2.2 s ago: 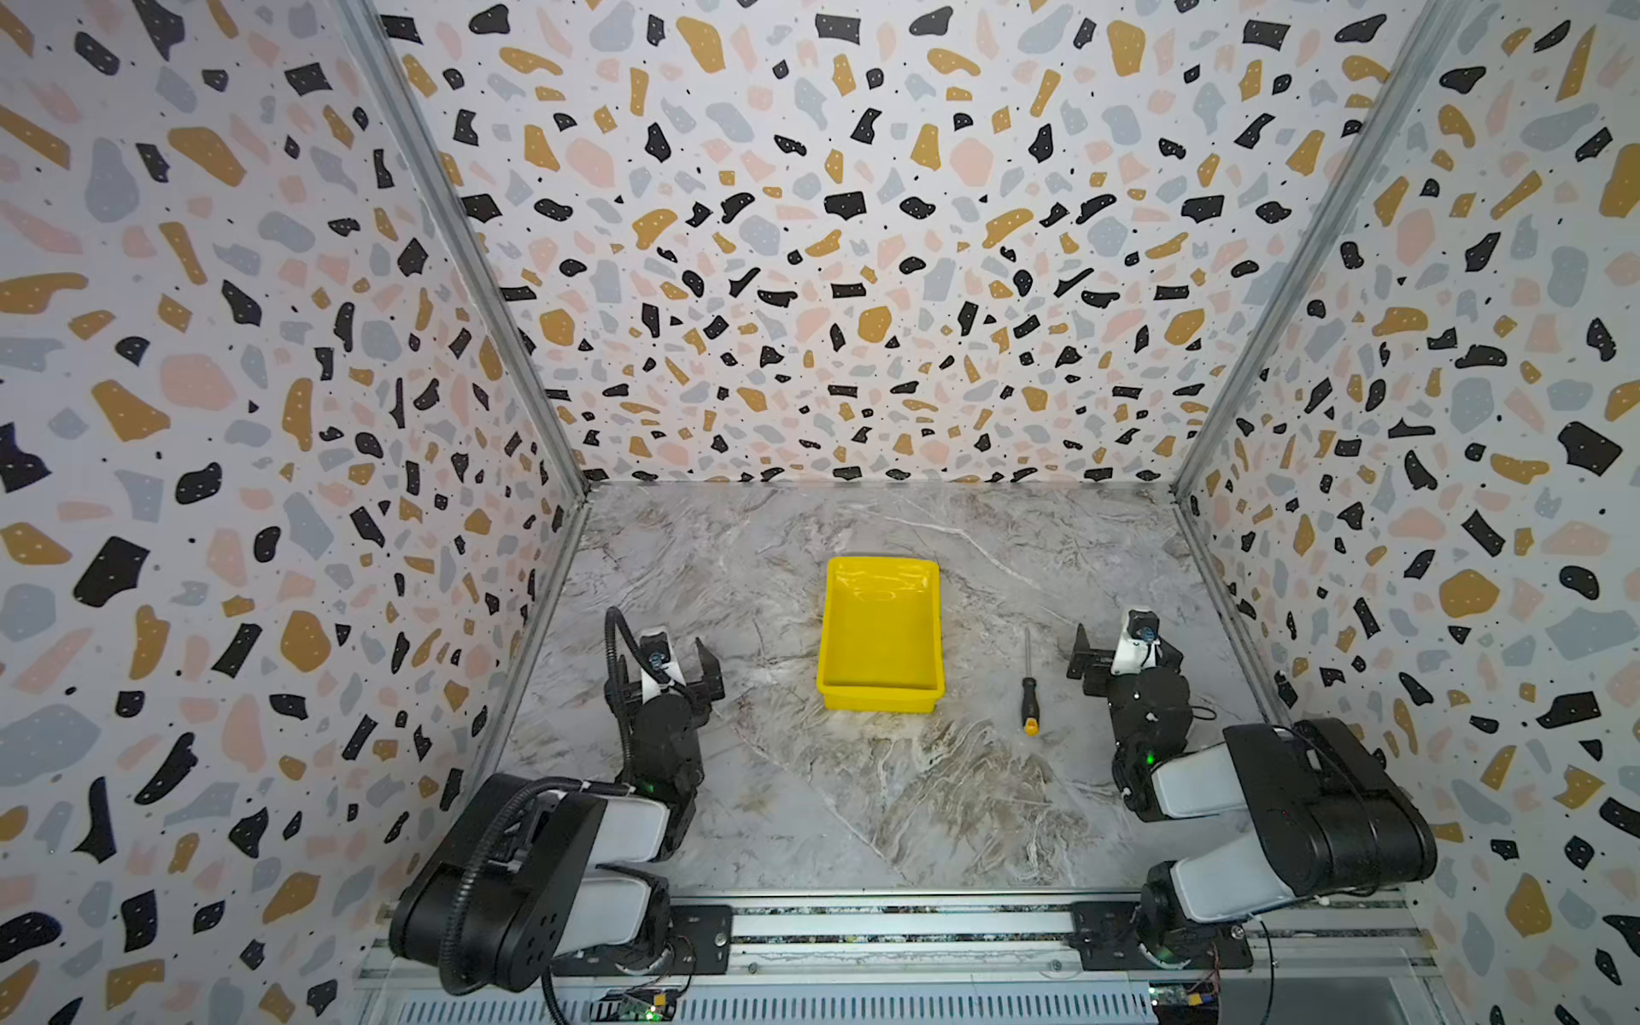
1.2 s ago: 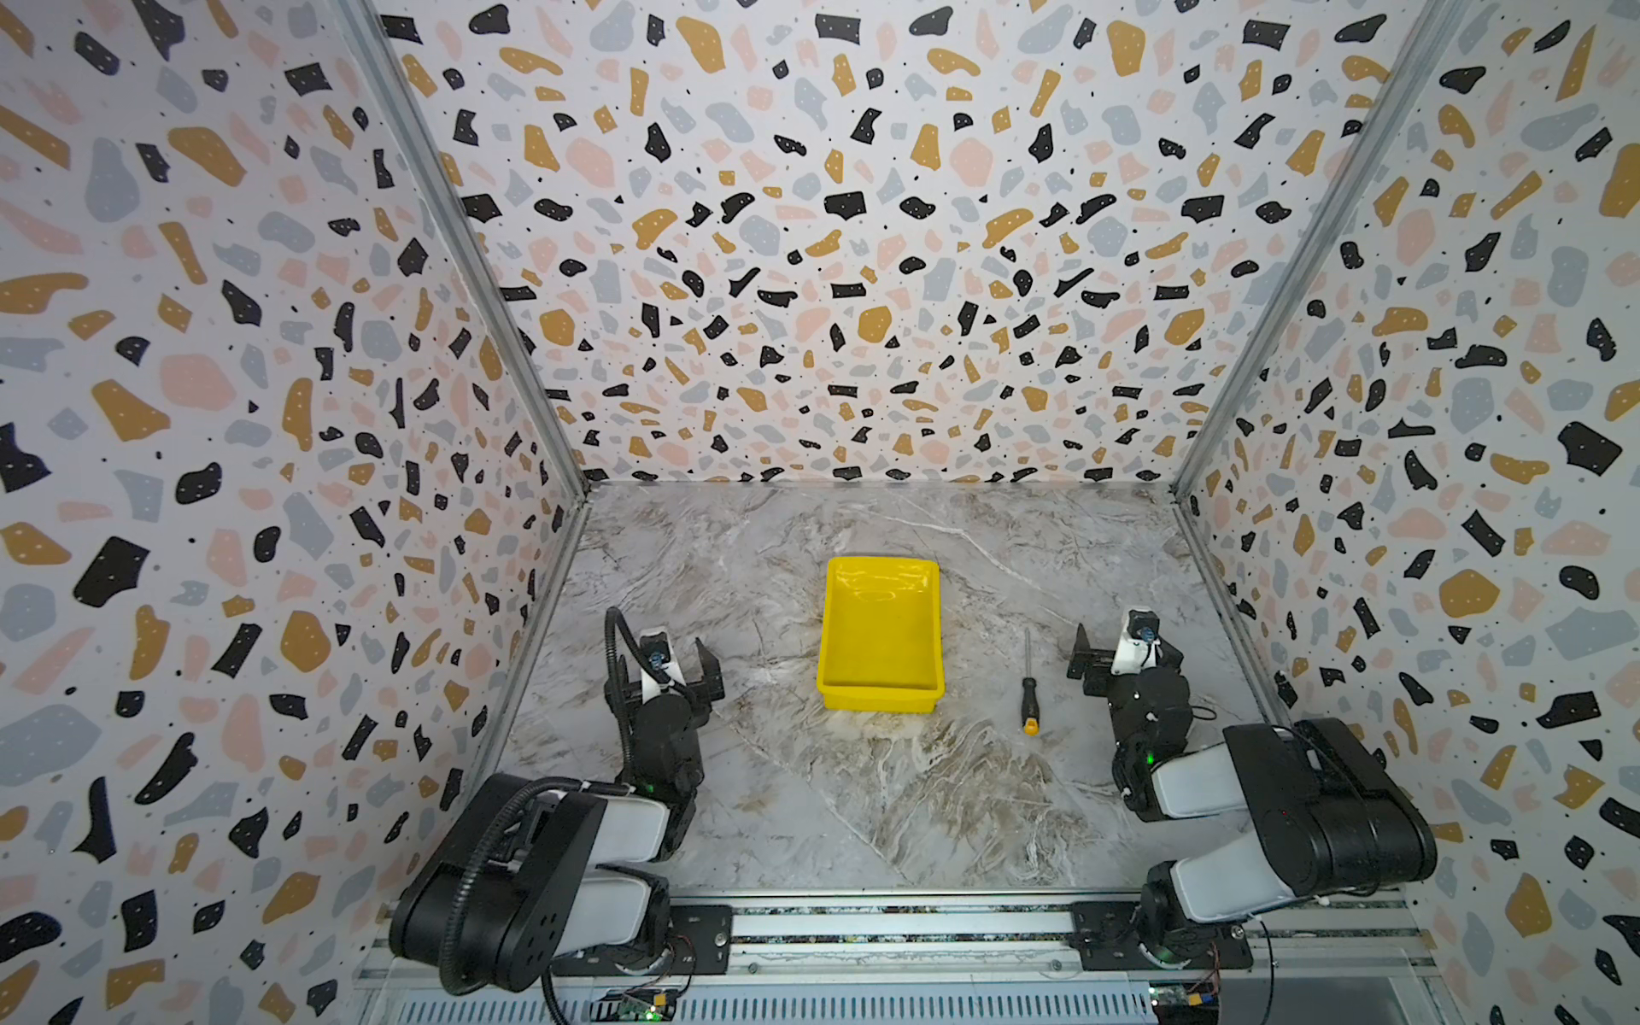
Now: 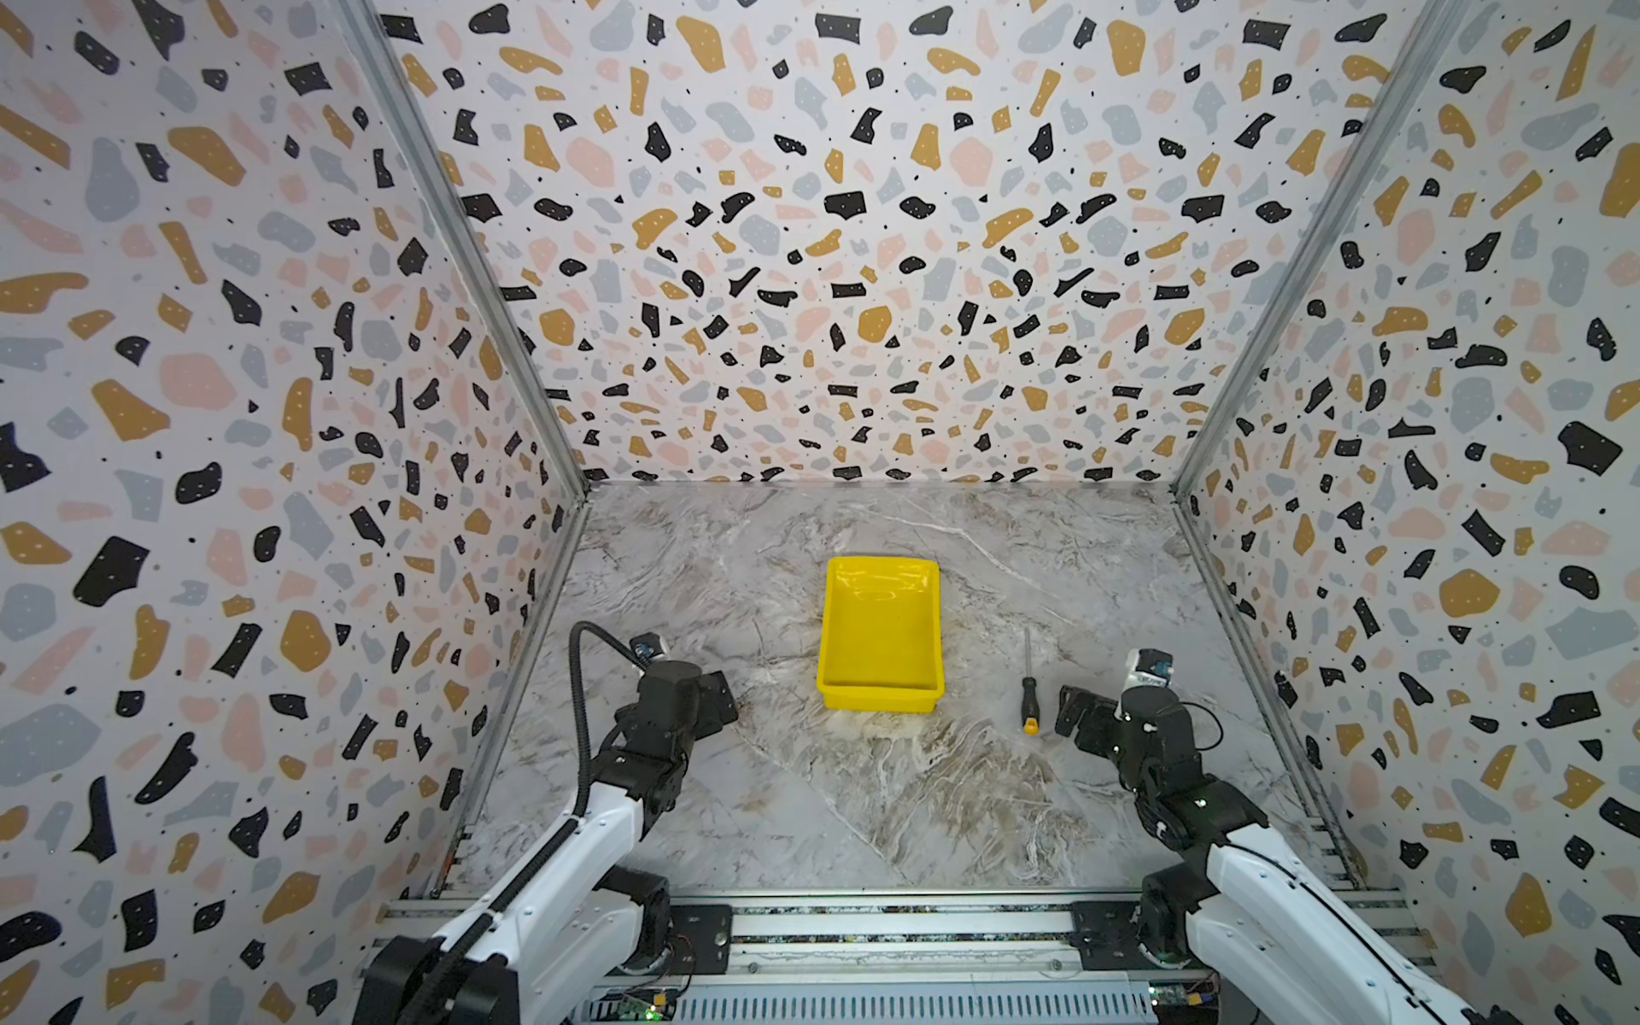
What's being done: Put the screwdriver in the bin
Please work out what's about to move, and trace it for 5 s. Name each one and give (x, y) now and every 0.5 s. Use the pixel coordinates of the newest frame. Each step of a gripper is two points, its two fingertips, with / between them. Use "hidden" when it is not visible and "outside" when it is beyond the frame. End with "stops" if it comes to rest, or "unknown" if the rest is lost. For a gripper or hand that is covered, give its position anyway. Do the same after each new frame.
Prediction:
left gripper: (664, 674)/(723, 674) (643, 677)/(704, 671) (633, 694)/(691, 675) (643, 702)/(700, 676) stops
right gripper: (1063, 687)/(1122, 702) (1052, 696)/(1110, 707) (1050, 695)/(1098, 703) (1016, 701)/(1047, 698) (1015, 712)/(1044, 707) (1015, 719)/(1036, 712) (1011, 715)/(1026, 707) (1005, 705)/(1020, 698) (909, 667)/(925, 659) (846, 655)/(861, 647) (836, 662)/(853, 653)

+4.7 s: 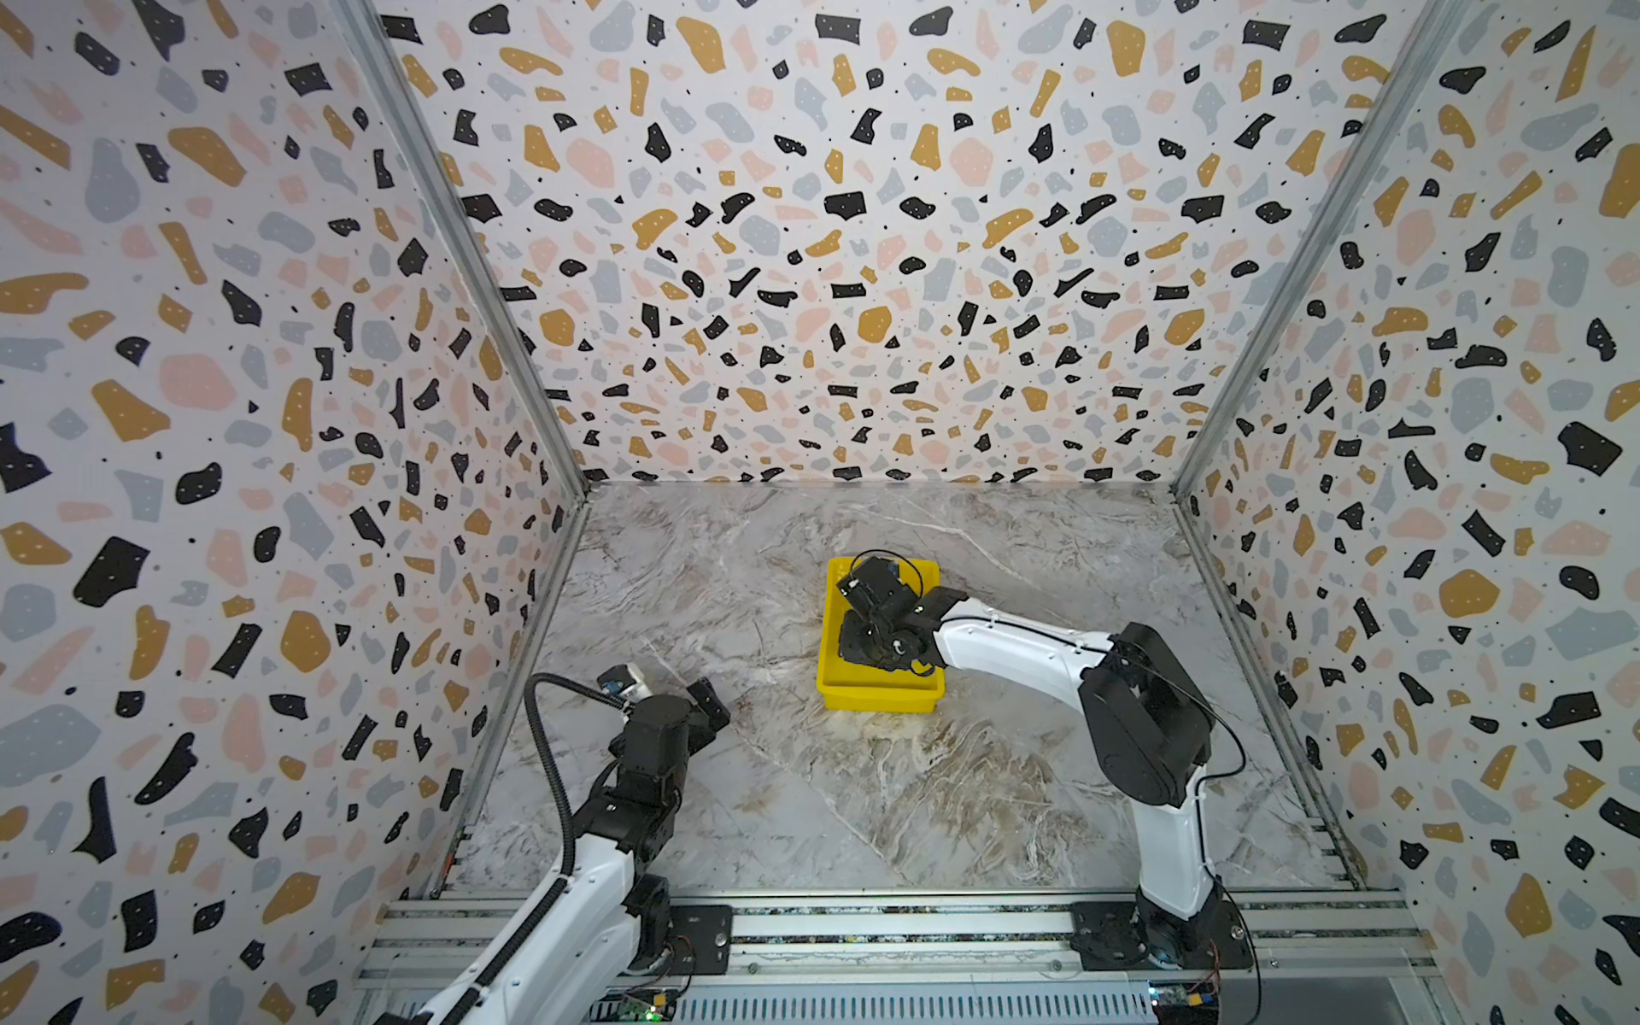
left gripper: (648, 700)/(705, 679) (648, 700)/(705, 679) (648, 700)/(705, 679) (648, 700)/(705, 679) (648, 700)/(705, 679) (648, 700)/(705, 679) (648, 700)/(705, 679) (648, 700)/(705, 679) (647, 697)/(704, 677) (632, 661)/(697, 638) (618, 626)/(695, 602)
right gripper: (843, 653)/(858, 646) (830, 669)/(849, 658) (830, 669)/(855, 654) (841, 657)/(868, 641) (905, 646)/(951, 643) (986, 667)/(1050, 666) (1068, 637)/(1146, 641) stops

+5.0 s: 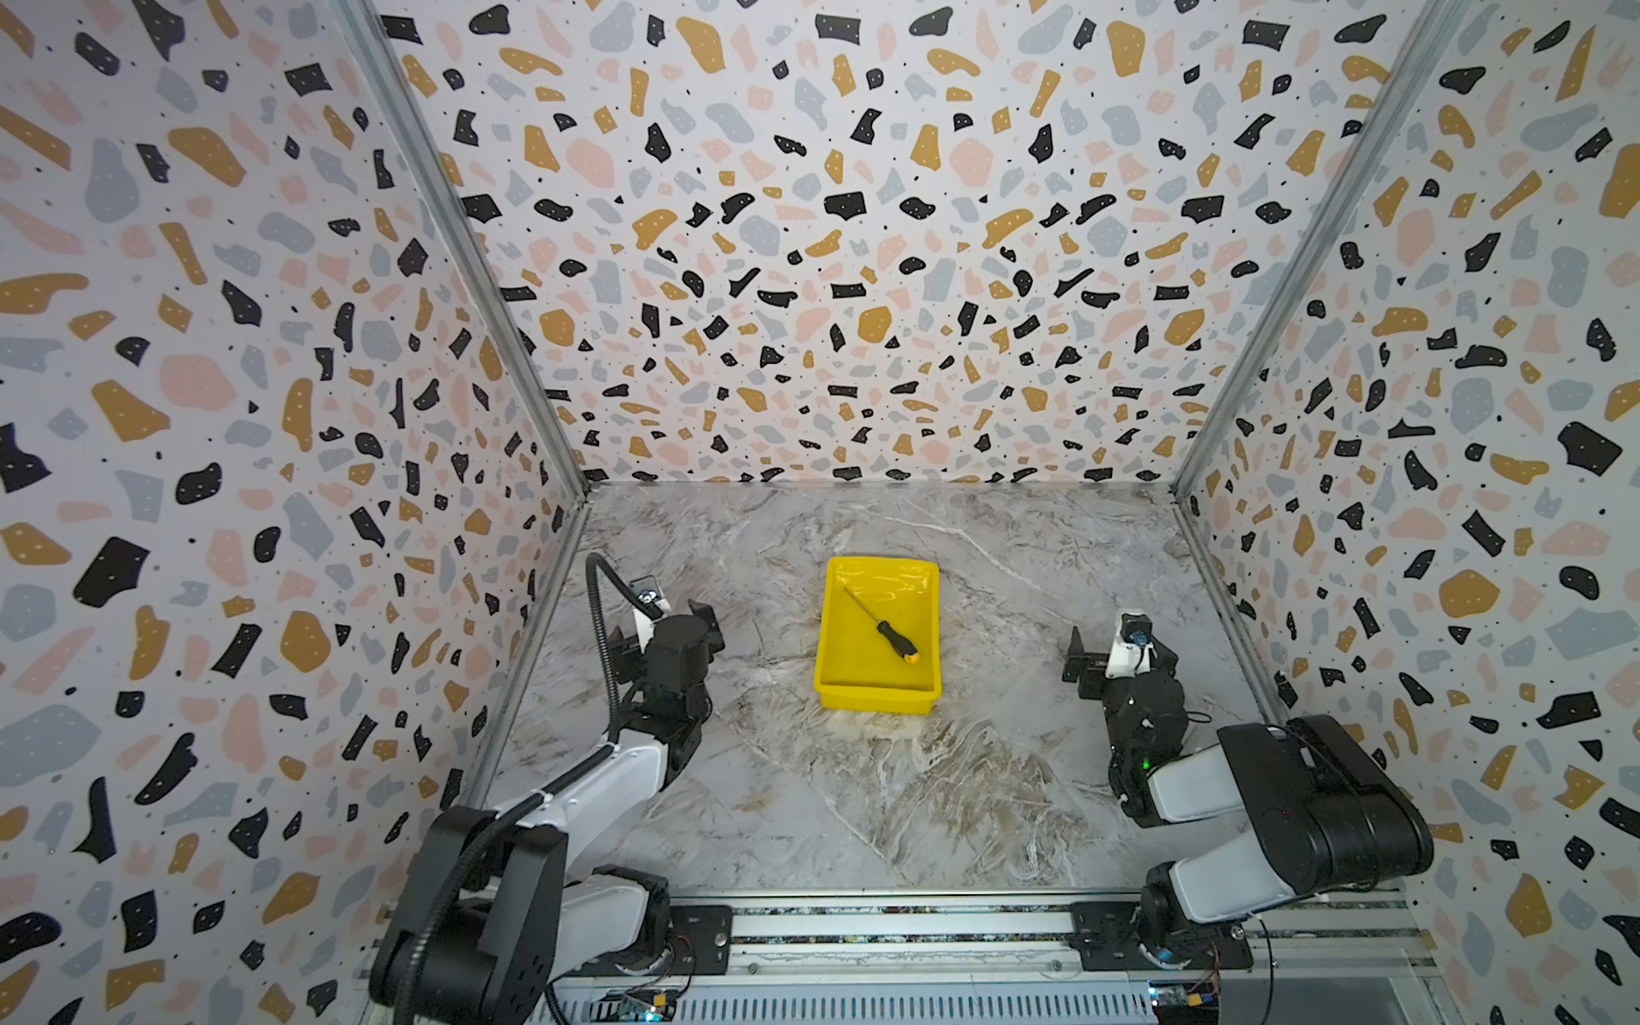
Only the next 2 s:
left gripper: (618, 625)/(694, 600) (628, 642)/(705, 630) (635, 642)/(712, 631) (638, 646)/(715, 638) (641, 648)/(717, 643)

